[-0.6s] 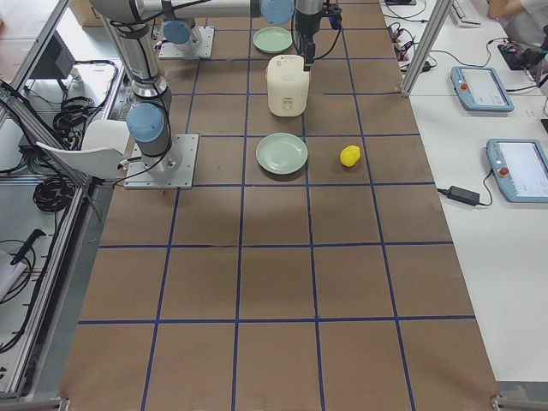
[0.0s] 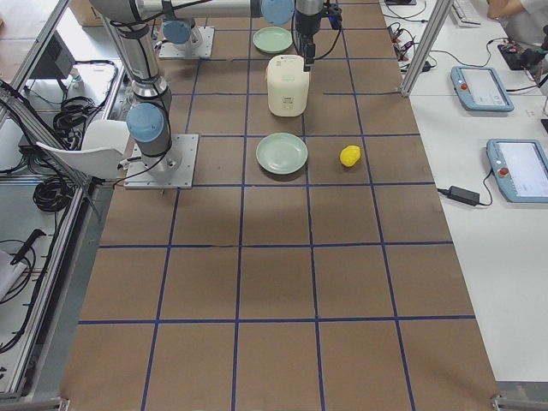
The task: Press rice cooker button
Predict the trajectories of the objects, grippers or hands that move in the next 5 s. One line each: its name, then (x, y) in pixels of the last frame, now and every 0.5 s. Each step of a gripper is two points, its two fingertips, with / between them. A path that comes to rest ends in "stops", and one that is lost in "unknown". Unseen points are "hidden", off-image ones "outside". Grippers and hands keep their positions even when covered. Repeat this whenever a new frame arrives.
robot gripper: (307, 71)/(307, 69) (307, 71)/(307, 69) (307, 71)/(307, 69) (307, 70)/(308, 68) (307, 66)/(308, 65) (307, 63)/(308, 62) (302, 66)/(304, 65) (297, 69)/(299, 68) (294, 71)/(296, 70) stops

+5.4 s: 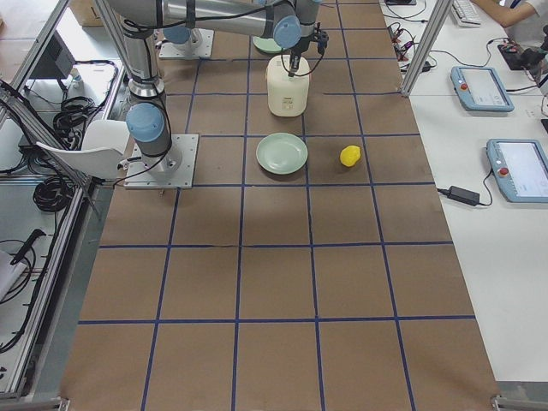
robot gripper: (290, 76)/(293, 75) (290, 78)/(293, 77) (290, 79)/(292, 78) (291, 79)/(293, 78) (294, 76)/(296, 75) (296, 72)/(298, 72) (299, 69)/(301, 68) (301, 67)/(302, 66) stops

